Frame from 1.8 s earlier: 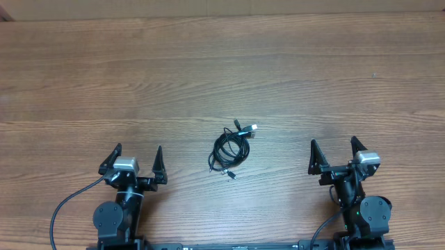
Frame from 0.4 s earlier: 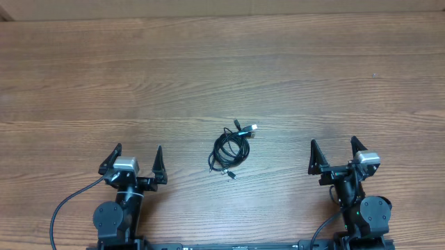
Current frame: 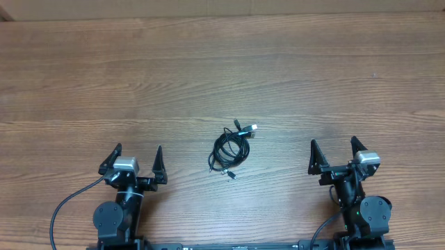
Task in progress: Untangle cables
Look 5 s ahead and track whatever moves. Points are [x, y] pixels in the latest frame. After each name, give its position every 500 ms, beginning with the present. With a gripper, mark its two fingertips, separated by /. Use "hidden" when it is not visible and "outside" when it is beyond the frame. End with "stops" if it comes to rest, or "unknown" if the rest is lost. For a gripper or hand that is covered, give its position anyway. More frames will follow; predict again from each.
black cable bundle: [232, 149] [232, 149] [232, 149] [232, 149] [232, 149] [231, 149] [230, 150] [228, 151] [225, 152] [225, 156] [240, 141]
robot's left gripper: [121, 145]/[158, 146] [126, 147]/[161, 148] [124, 142]/[159, 141] [129, 138]/[163, 132] [124, 122]/[158, 114] [178, 114]/[210, 115] [199, 126]/[227, 132] [203, 143]/[224, 150] [210, 144]/[220, 148] [209, 150]/[217, 152] [221, 136]/[221, 136]
robot's right gripper: [315, 141]/[351, 138] [314, 142]/[349, 140] [317, 144]/[352, 144] [315, 132]/[350, 135] [306, 129]/[341, 133] [302, 129]/[335, 132] stops

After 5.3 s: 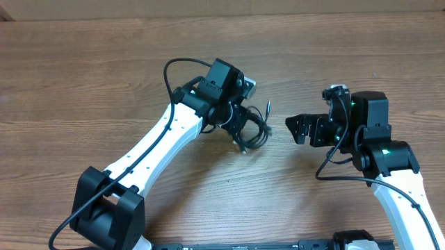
black cable bundle: [252, 129] [264, 136] [261, 119] [262, 105] [271, 101] [274, 101] [269, 106] [267, 108] [268, 111] [244, 115] [196, 111]
robot's left gripper: [242, 120]/[242, 120] [254, 129]/[254, 129] [252, 102]/[252, 102] [262, 91]/[262, 91] [269, 90]/[269, 90] [271, 95]/[271, 95] [259, 91]/[259, 91] [259, 91]/[259, 91] [261, 93]/[261, 93] [246, 98]/[246, 98] [191, 94]/[192, 94]
robot's right gripper: [288, 122]/[317, 119] [285, 127]/[307, 121] [291, 127]/[317, 127] [272, 126]/[294, 120] [271, 114]/[278, 106] [301, 104]/[301, 104] [283, 120]/[291, 120] [271, 117]/[275, 113] [282, 112]/[282, 112] [310, 125]/[310, 125] [336, 131]/[336, 131]

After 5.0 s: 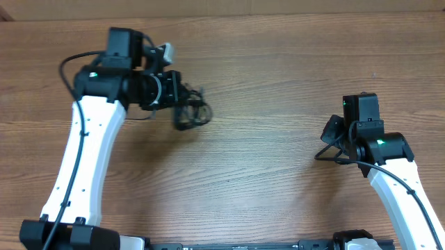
black cable bundle: [193, 111] [201, 111] [232, 106] [257, 108] [264, 110] [298, 137] [266, 129] [243, 160] stops
robot's left gripper: [188, 94]/[188, 94] [198, 95]/[198, 95] [224, 85]/[224, 85] [251, 87]/[251, 87] [255, 92]/[255, 92] [197, 93]/[197, 93] [172, 101]/[172, 101] [174, 104]/[184, 100] [208, 121]/[227, 119] [238, 152]/[258, 149] [247, 164]/[255, 163]
robot's right gripper: [336, 131]/[336, 131] [297, 119]/[304, 120] [271, 126]/[281, 119] [265, 125]/[271, 117] [273, 117]/[273, 117] [319, 139]/[319, 139] [278, 121]/[278, 121] [278, 134]/[294, 134] [310, 130]/[335, 142] [327, 131]/[351, 147] [326, 131]/[350, 148]

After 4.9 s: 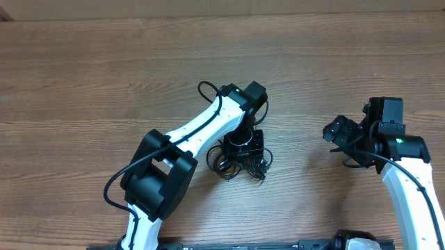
black cable bundle: [243, 160] [241, 154] [256, 127] [259, 126] [262, 128] [263, 128] [250, 124] [242, 123] [256, 129] [256, 134] [234, 126]
robot's left gripper: [244, 165]/[258, 163] [247, 153]/[248, 153] [254, 128]/[254, 128] [256, 125]/[256, 126] [260, 128]/[260, 128] [261, 128]/[261, 128] [247, 124]/[248, 124] [241, 123]/[241, 123] [256, 130]/[256, 130] [246, 133]/[246, 133] [181, 107]/[182, 107]
robot's right gripper: [326, 131]/[350, 148] [324, 131]/[347, 147] [297, 126]/[314, 130] [276, 133]/[288, 131] [280, 125]/[286, 124] [288, 134]/[289, 135] [272, 135]/[284, 138] [266, 133]/[277, 135] [270, 132]/[274, 133] [312, 154]/[312, 154] [331, 154]/[331, 154]

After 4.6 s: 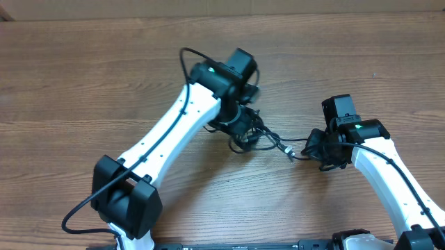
black cable bundle: [256, 135] [229, 123] [215, 115] [243, 126] [249, 133] [248, 137] [250, 137] [239, 120] [253, 115] [241, 101] [242, 102]
robot's left gripper: [234, 130]/[234, 130] [180, 105]/[180, 105] [204, 107]/[204, 107] [235, 117]/[236, 117] [243, 119]/[243, 119] [200, 106]/[200, 106] [240, 117]/[240, 117] [250, 115]/[250, 116] [239, 92]/[239, 92] [232, 83]/[233, 83] [234, 83]/[234, 83]
robot's right gripper: [316, 154]/[316, 154] [330, 152]/[330, 152] [277, 123]/[292, 127] [262, 126]/[274, 127] [268, 127]/[268, 127] [279, 136]/[279, 136] [288, 137]/[288, 137] [274, 127]/[277, 127] [259, 117]/[268, 113] [257, 117]/[264, 111] [256, 109]/[263, 99]

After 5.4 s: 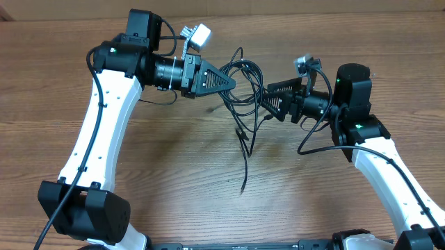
black cable bundle: [243, 103] [241, 109] [237, 127] [237, 135] [236, 143] [238, 141] [240, 140] stops
robot's left gripper: [234, 84]/[234, 83] [232, 89]/[232, 89] [219, 104]/[219, 103] [215, 111]/[215, 111] [236, 129]/[236, 129] [239, 125]/[239, 125] [228, 118]/[239, 127] [221, 113]/[232, 120] [228, 112]/[238, 117] [238, 113]/[246, 118] [242, 117]/[252, 123]
robot's right gripper: [259, 97]/[269, 87] [265, 104]/[265, 104] [295, 125]/[296, 125] [268, 114]/[282, 112] [258, 118]/[265, 111] [253, 126]/[259, 118] [256, 123]/[256, 123] stops

